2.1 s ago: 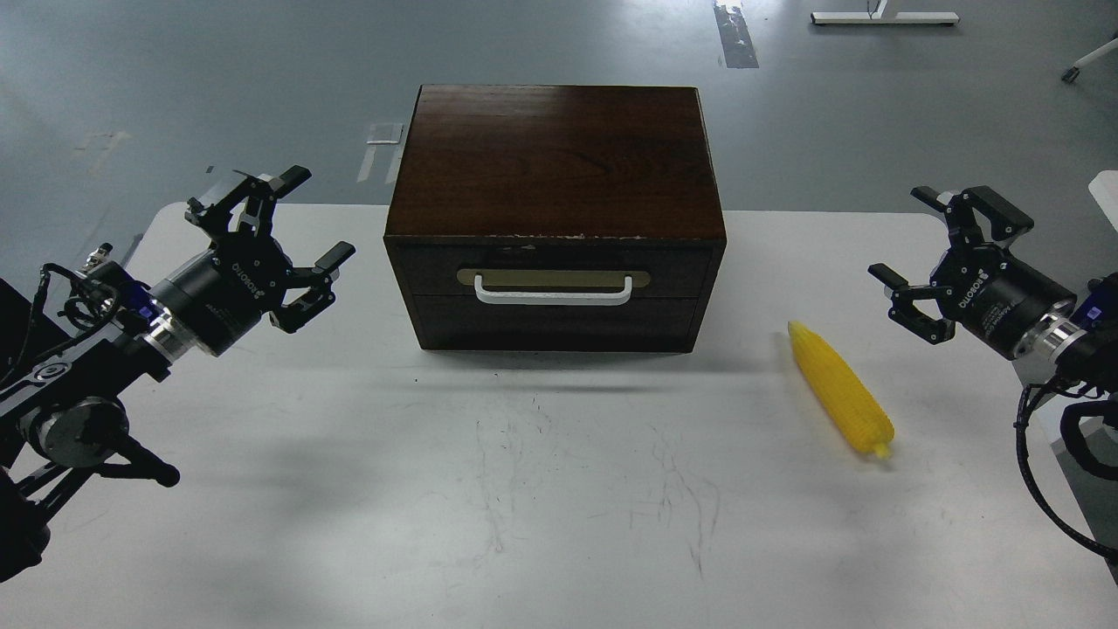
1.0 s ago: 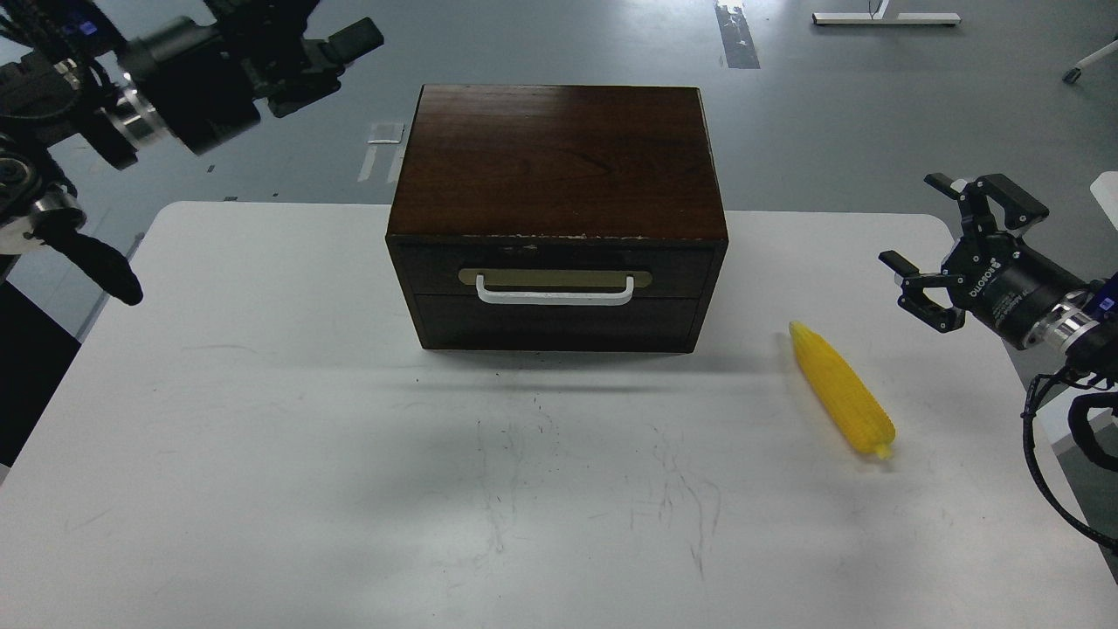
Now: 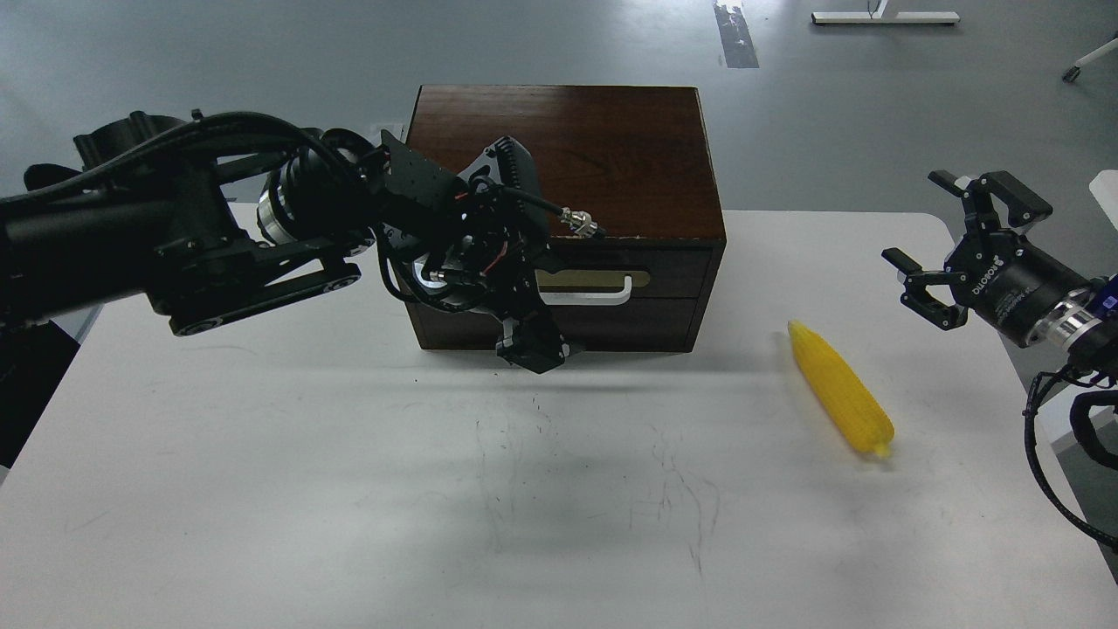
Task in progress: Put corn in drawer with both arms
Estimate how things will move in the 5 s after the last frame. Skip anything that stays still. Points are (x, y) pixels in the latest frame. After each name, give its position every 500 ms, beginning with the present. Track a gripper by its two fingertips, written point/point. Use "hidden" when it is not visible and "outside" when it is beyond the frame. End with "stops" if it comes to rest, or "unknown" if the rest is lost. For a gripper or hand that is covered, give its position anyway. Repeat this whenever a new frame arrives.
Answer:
wooden drawer with white handle: (554, 266) (554, 266) (554, 266) (554, 266) (556, 274) (557, 297) (556, 315) stops
robot's left gripper: (579, 349)/(563, 274) (567, 355)/(551, 282) (563, 358)/(547, 286) (557, 363)/(541, 293) (562, 394)/(550, 321) (586, 459)/(586, 376) (590, 447)/(589, 362) (697, 329)/(665, 249) (461, 23)/(471, 109) (268, 94)/(325, 169) (267, 118)/(324, 188)
robot's right gripper: (936, 175)/(890, 247) (935, 178)/(890, 249) (937, 181)/(891, 252) (937, 182)/(892, 253) (937, 182)/(892, 253) (937, 185)/(892, 256) (936, 185)/(891, 256) (937, 186)/(892, 256) (945, 191)/(902, 262) (957, 191)/(917, 263) (924, 243)/(952, 286)

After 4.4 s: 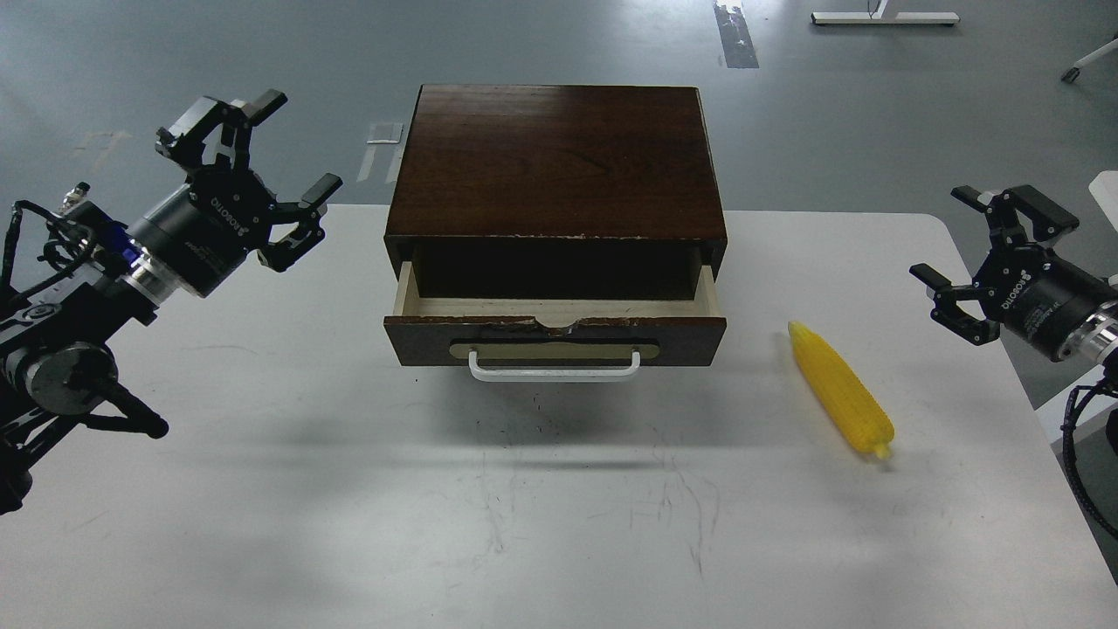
yellow corn cob: (842, 390) (842, 390) (842, 390) (842, 390) (845, 387) (869, 295) (754, 130) (587, 129) (526, 225) (551, 272) (572, 303)
robot's left gripper: (271, 78)/(328, 156) (267, 118)/(323, 188) (271, 114)/(326, 184) (274, 115)/(330, 185) (274, 114)/(329, 184) (276, 114)/(331, 185) (274, 109)/(331, 181) stops
robot's right gripper: (960, 191)/(918, 262) (928, 233)/(949, 282) (853, 337)/(902, 340) (826, 379)/(868, 377) (842, 401)/(848, 400) (873, 315)/(876, 315) (794, 114)/(798, 113) (578, 154)/(581, 151) (550, 250)/(551, 244) (580, 303)/(588, 258) (560, 276)/(582, 199)

